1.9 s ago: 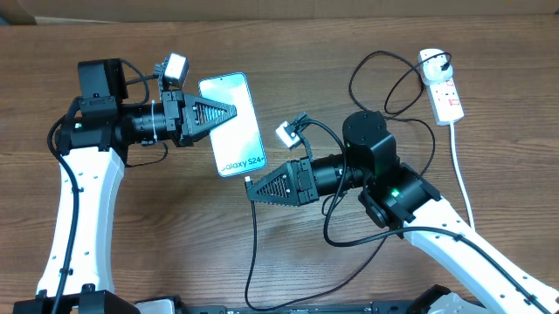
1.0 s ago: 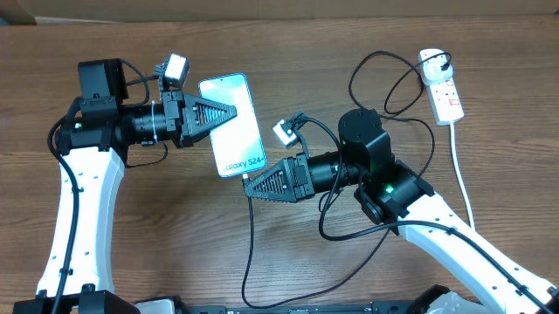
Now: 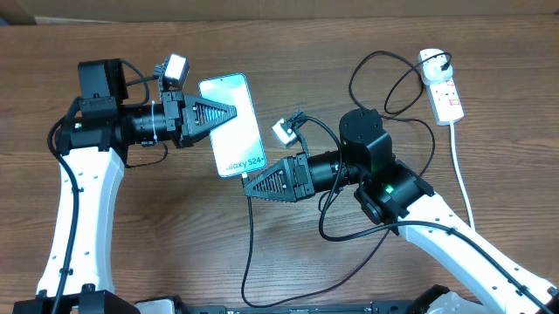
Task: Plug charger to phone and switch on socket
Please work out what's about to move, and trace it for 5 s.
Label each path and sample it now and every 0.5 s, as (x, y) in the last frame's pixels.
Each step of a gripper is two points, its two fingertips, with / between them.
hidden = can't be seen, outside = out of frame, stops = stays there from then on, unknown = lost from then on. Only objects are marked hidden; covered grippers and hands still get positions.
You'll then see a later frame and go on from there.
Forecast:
Galaxy smartphone: (232, 125) (233, 125) (234, 126) (235, 126) (239, 127) (242, 129) (230, 124) (235, 128) (271, 139) (286, 145) (282, 142)
black charging cable plug: (246, 181) (246, 180) (247, 180) (250, 181) (253, 182) (256, 184) (250, 173) (252, 174) (276, 182) (289, 185) (286, 182)
robot's left gripper: (234, 112)/(234, 112) (234, 112)/(234, 112) (237, 115)/(237, 115) (238, 115)/(238, 115) (241, 116)/(241, 116) (247, 119)/(247, 118) (226, 113)/(226, 113) (239, 121)/(239, 121) (272, 134)/(273, 134) (287, 137)/(287, 137) (282, 135)/(285, 134)
robot's right gripper: (248, 191)/(248, 191) (247, 190)/(247, 190) (247, 188)/(247, 188) (253, 185)/(253, 185) (253, 185)/(253, 185) (254, 171)/(258, 173) (257, 173)/(277, 187) (311, 163)/(345, 184) (320, 158)/(355, 180) stops

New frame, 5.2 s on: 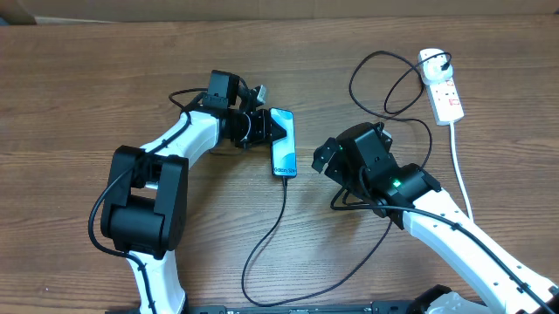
robot's left gripper: (282, 135)/(284, 134) (276, 138)/(278, 138) (271, 137)/(274, 136) (218, 126)/(233, 125) (157, 164)/(207, 162) (165, 173)/(214, 175) (166, 183)/(216, 194) stops
robot's right gripper: (320, 156)/(356, 178) (320, 156)/(356, 178) (321, 159)/(357, 180) (314, 165)/(351, 182) (332, 161)/(378, 173) (379, 155)/(434, 171) (393, 169)/(447, 189) (373, 167)/(426, 185) (360, 163)/(412, 181) (373, 124)/(427, 142) (442, 79)/(485, 106)

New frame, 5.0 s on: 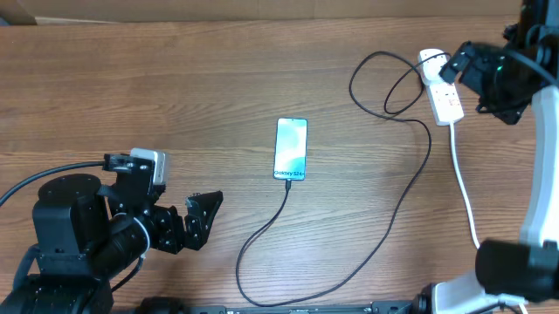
robot's right gripper: (442, 79)/(485, 106) (476, 34)/(516, 61) (492, 22)/(535, 45) (480, 50)/(523, 67) (469, 73)/(509, 89) (468, 80)/(507, 97) (463, 78)/(500, 96) (465, 71)/(502, 90) (460, 76)/(498, 91) (457, 80)/(494, 94) (454, 83)/(491, 97)

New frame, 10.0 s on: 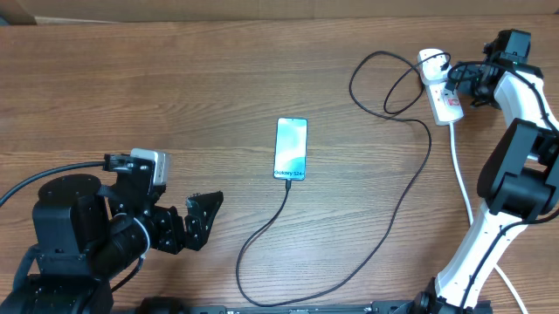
robot's right gripper: (449, 85)/(486, 97) (449, 84)/(485, 96) (447, 85)/(483, 97) (435, 88)/(470, 99) (433, 54)/(472, 68) (489, 26)/(542, 46) (451, 59)/(494, 77) (458, 79)/(501, 100) (479, 98)/(530, 124) (464, 170)/(516, 195) (446, 207)/(496, 232)

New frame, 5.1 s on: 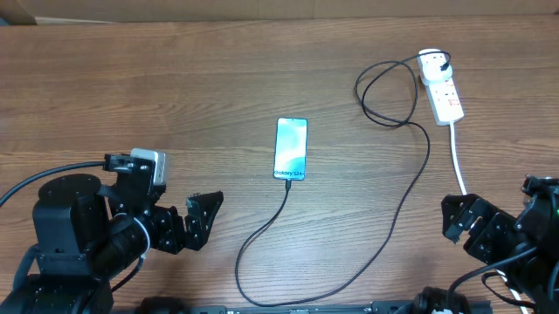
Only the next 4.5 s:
robot's right gripper: (446, 207)/(496, 232) (450, 208)/(501, 234) (444, 187)/(498, 202) (416, 189)/(462, 193) (399, 182)/(441, 179) (393, 178)/(436, 171) (395, 178)/(438, 174) (401, 176)/(447, 175) (404, 177)/(453, 174) (404, 177)/(453, 174)

